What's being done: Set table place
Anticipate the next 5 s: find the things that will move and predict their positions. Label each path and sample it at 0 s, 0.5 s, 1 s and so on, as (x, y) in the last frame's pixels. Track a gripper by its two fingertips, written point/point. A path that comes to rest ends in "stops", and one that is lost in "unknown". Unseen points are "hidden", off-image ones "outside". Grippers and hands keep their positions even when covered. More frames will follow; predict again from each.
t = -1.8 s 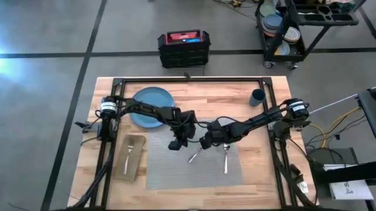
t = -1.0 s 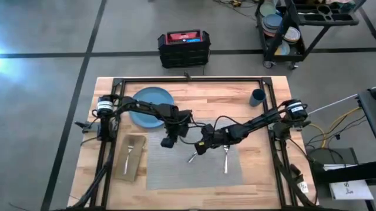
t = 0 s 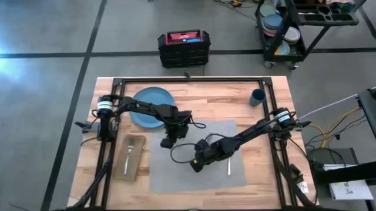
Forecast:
silver knife: (204, 151) (206, 154) (206, 154) (206, 154) (207, 155) (208, 156) (209, 159) (209, 159) (209, 160) (211, 162) (213, 163)
right gripper: (200, 161)/(198, 159) (205, 163)/(203, 161) (202, 155)/(200, 152) (204, 155)/(202, 153) (205, 156)/(203, 154) (207, 156)/(205, 154) (208, 160)/(206, 157) (206, 163)/(204, 161) (203, 166)/(201, 164) (205, 167)/(203, 165) (209, 168)/(207, 165)

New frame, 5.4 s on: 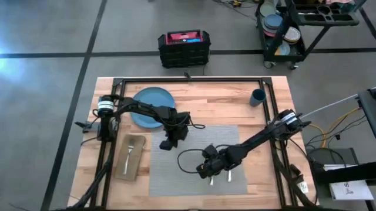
silver knife: (214, 165) (216, 165) (217, 165) (219, 164) (221, 163) (223, 161) stops
right gripper: (211, 168)/(210, 166) (214, 169)/(213, 166) (213, 172)/(211, 170) (216, 175)/(214, 172) (219, 175)/(217, 172) (221, 173)/(220, 170) (221, 169)/(220, 166) (221, 168)/(219, 165) (223, 167)/(221, 165) (225, 158)/(223, 155) (228, 149)/(226, 147)

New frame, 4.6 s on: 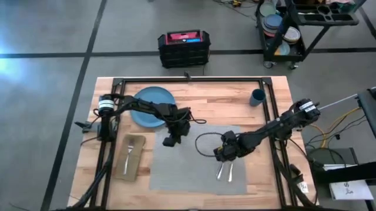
right gripper: (225, 155)/(223, 153) (229, 148)/(227, 145) (227, 150)/(225, 147) (225, 151)/(223, 148) (223, 150)/(221, 148) (223, 151)/(221, 149) (227, 158)/(225, 156) (227, 158)/(226, 156) (226, 155)/(225, 153) (220, 163)/(218, 160) (219, 169)/(218, 167)

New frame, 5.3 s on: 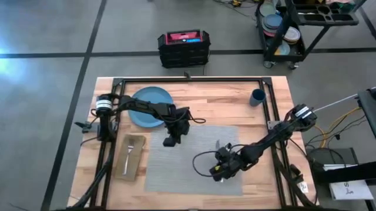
left gripper: (177, 138)/(179, 138) (177, 138)/(179, 138) (177, 138)/(179, 138) (177, 138)/(179, 138) (176, 136)/(178, 136) (171, 127)/(174, 127) (163, 117)/(167, 117) (151, 107)/(155, 105) (138, 97)/(143, 94) (130, 96)/(139, 92) (129, 101)/(139, 97)
right gripper: (220, 172)/(219, 170) (226, 165)/(224, 162) (225, 158)/(223, 156) (226, 160)/(224, 157) (225, 159)/(224, 157) (225, 151)/(223, 148) (221, 141)/(220, 139) (214, 130)/(212, 127) (206, 119)/(204, 115) (204, 114)/(202, 111) (205, 115)/(204, 111)

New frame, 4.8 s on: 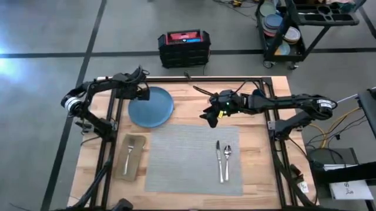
blue plate: (150, 107) (150, 107) (160, 106) (173, 105) (175, 105) (176, 105) (180, 106) (181, 121) (181, 138) (183, 152) (188, 157)
left gripper: (129, 100)/(139, 96) (130, 103)/(138, 99) (147, 104)/(153, 99) (155, 100)/(163, 95) (148, 95)/(158, 91) (147, 100)/(157, 96) (155, 102)/(160, 100) (157, 112)/(160, 110) (157, 124)/(160, 121) (161, 135)/(164, 132) (166, 139)/(169, 137)
right gripper: (205, 114)/(203, 111) (206, 116)/(204, 113) (205, 115)/(203, 113) (205, 115)/(203, 112) (205, 115)/(203, 112) (205, 116)/(203, 113) (205, 116)/(203, 113) (206, 113)/(204, 110) (208, 109)/(206, 106) stops

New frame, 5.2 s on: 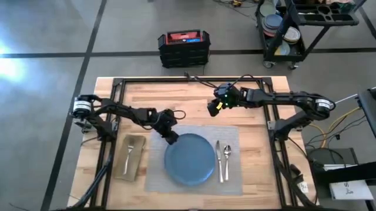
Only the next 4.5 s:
dark blue cup: (257, 97) (257, 97) (257, 97) (256, 98) (253, 99) (250, 100) (238, 109) (231, 111) stops
right gripper: (210, 107)/(208, 104) (225, 105)/(223, 99) (245, 101)/(242, 93) (251, 101)/(247, 94) (249, 103)/(245, 96) (246, 105)/(243, 99) (235, 113)/(232, 108) (228, 117)/(225, 111) (226, 117)/(224, 111) (228, 116)/(223, 108)

